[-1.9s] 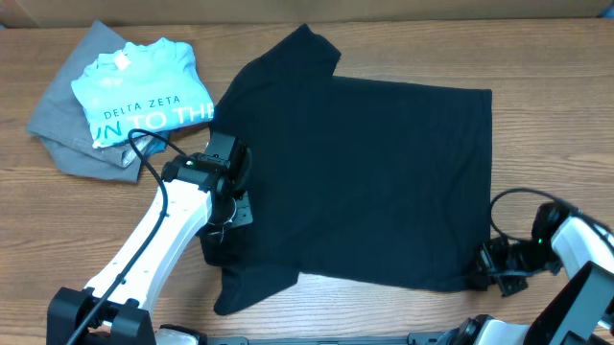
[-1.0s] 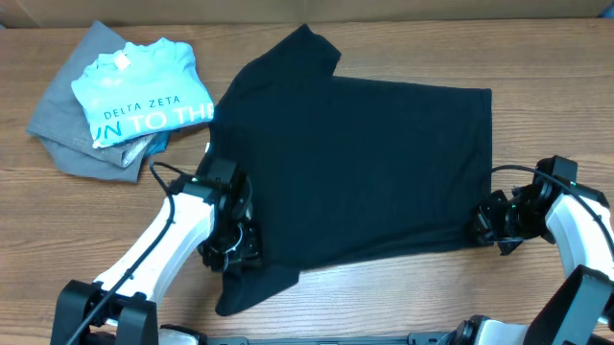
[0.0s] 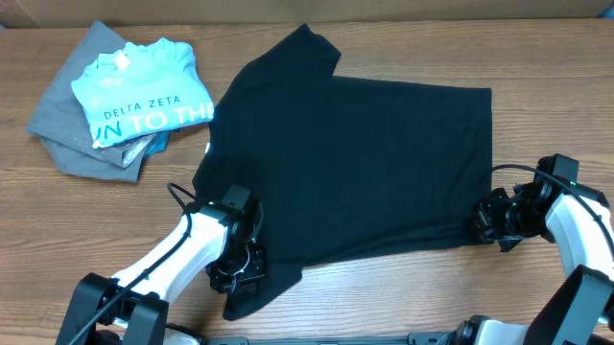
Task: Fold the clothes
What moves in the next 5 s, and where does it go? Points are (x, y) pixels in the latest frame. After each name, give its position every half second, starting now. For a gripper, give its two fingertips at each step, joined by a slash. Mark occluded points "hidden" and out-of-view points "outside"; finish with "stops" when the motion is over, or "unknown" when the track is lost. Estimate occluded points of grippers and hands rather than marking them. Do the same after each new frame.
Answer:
black T-shirt: (337, 167) (345, 151) (346, 143) stops
robot's left gripper: (253, 289)/(253, 289) (241, 231)/(241, 231) (240, 169)/(241, 169) (241, 174)/(243, 174) (230, 177)/(254, 178) (247, 190)/(269, 197) (253, 169)/(253, 169) (226, 139)/(249, 141) (225, 175)/(251, 178) (202, 180)/(227, 179) (196, 171)/(229, 168)
robot's right gripper: (465, 224)/(465, 224) (467, 224)/(467, 224) (474, 193)/(474, 193) (471, 161)/(473, 164) (469, 160)/(484, 182) (468, 163)/(483, 185) (468, 164)/(482, 186) (467, 165)/(482, 187) (466, 167)/(481, 189) (478, 190)/(496, 213) (477, 206)/(483, 213)

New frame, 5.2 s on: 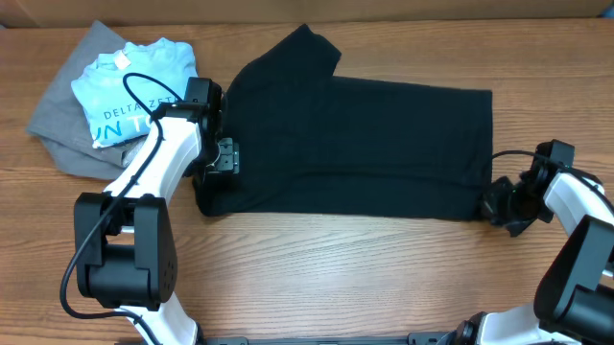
black T-shirt: (342, 142) (350, 150) (352, 151) (355, 152) (357, 153) (357, 154) (358, 155) stops
robot's left gripper: (195, 171)/(229, 168) (204, 170)/(233, 169) (222, 174)/(222, 174) (200, 160)/(217, 158) (214, 202)/(230, 200) (214, 185)/(215, 185) (197, 180)/(218, 179) stops
robot's right gripper: (479, 216)/(479, 217) (492, 228)/(492, 228) (496, 229)/(496, 229) (501, 233)/(501, 233) (501, 233)/(502, 233) (502, 234)/(502, 235) (505, 214)/(516, 226) (484, 185)/(498, 199) (480, 200)/(494, 213) (489, 203)/(489, 203) (494, 170)/(495, 171)

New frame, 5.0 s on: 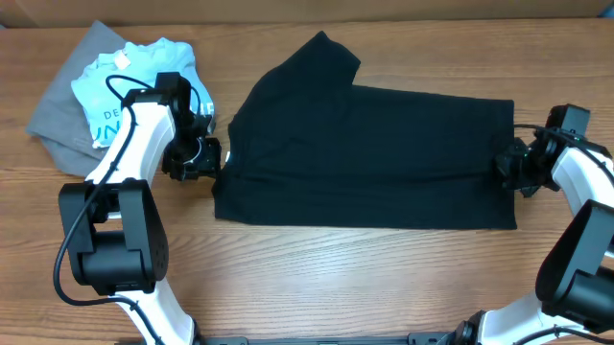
black T-shirt: (362, 151) (362, 151) (362, 151) (362, 151) (362, 151) (362, 151) (366, 157) (370, 161) (343, 172) (317, 180) (317, 180)
robot's left gripper: (197, 178)/(218, 176) (196, 176)/(219, 175) (194, 171)/(221, 166) (196, 178)/(218, 173) (176, 181)/(210, 174) (189, 214)/(221, 205) (187, 210)/(220, 200) (191, 211)/(225, 201) (184, 234)/(184, 234) (151, 238)/(170, 226) (149, 185)/(175, 172)
robot's right gripper: (494, 170)/(495, 171) (485, 162)/(500, 180) (488, 164)/(508, 183) (493, 161)/(521, 183) (479, 187)/(507, 211) (491, 225)/(498, 233) (495, 254)/(495, 254) (498, 242)/(509, 257) (503, 206)/(522, 230) (464, 218)/(485, 235) (458, 189)/(476, 204)

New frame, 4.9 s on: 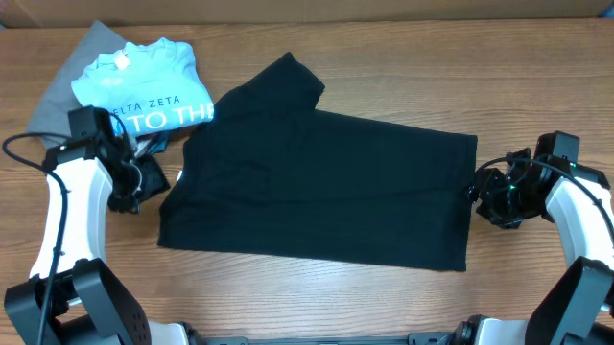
robot's left gripper: (144, 198)/(166, 185) (188, 160)/(212, 156) (195, 188)/(216, 182) (172, 195)/(199, 189) (170, 190)/(197, 184) stops
robot's right gripper: (458, 194)/(476, 209) (437, 183)/(454, 194) (440, 186)/(458, 198) (435, 188)/(443, 193) (440, 188)/(449, 193) (446, 196)/(446, 196) (467, 192)/(467, 192) (471, 237)/(471, 237) (475, 268)/(475, 268) (482, 255)/(483, 256) (478, 231)/(478, 231)

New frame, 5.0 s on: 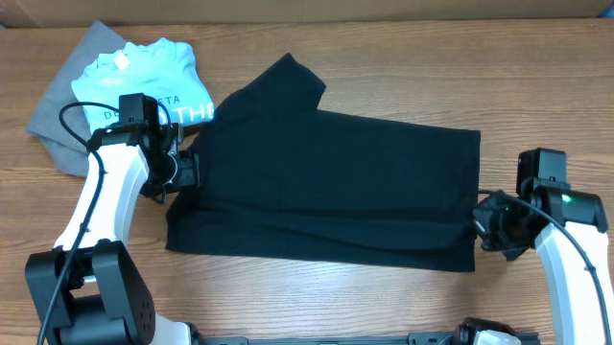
black T-shirt: (320, 179) (320, 179) (320, 179) (320, 180) (321, 182) (322, 183) (322, 183) (322, 183) (322, 183) (319, 193) (323, 198)
robot's left gripper: (170, 187)/(198, 181) (170, 187)/(198, 181) (170, 187)/(198, 181) (170, 185)/(198, 179) (170, 185)/(198, 179) (170, 185)/(198, 179) (177, 139)/(213, 136) (219, 150)/(242, 150) (198, 199)/(214, 198) (209, 236)/(209, 236) (190, 185)/(222, 178)
robot's right gripper: (478, 231)/(478, 231) (470, 214)/(488, 234) (459, 236)/(480, 258) (456, 263)/(456, 264) (460, 282)/(460, 282) (456, 268)/(463, 280) (487, 161)/(501, 178) (475, 157)/(490, 173) (470, 168)/(483, 182) (471, 161)/(486, 176) (472, 121)/(488, 135)

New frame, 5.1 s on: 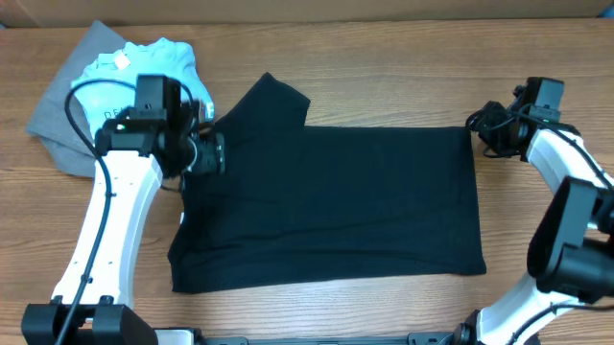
black T-shirt: (323, 199) (323, 199) (324, 200) (328, 199) (328, 199) (334, 192) (336, 203) (336, 216) (331, 226) stops
robot's left gripper: (190, 164)/(225, 159) (214, 125)/(248, 125) (234, 102)/(264, 105) (257, 77)/(282, 80) (273, 86)/(273, 86) (260, 66)/(260, 66) (246, 97)/(247, 97) (233, 170)/(233, 170) (208, 195)/(208, 195) (206, 211)/(207, 211) (208, 209)/(208, 209)
robot's right gripper: (471, 121)/(486, 134) (450, 130)/(460, 138) (465, 147)/(465, 147) (473, 143)/(473, 143) (473, 144)/(473, 145) (485, 133)/(488, 135) (483, 150)/(485, 152) (488, 191)/(490, 192) (492, 209)/(499, 214) (481, 193)/(503, 208) (460, 200)/(475, 209)

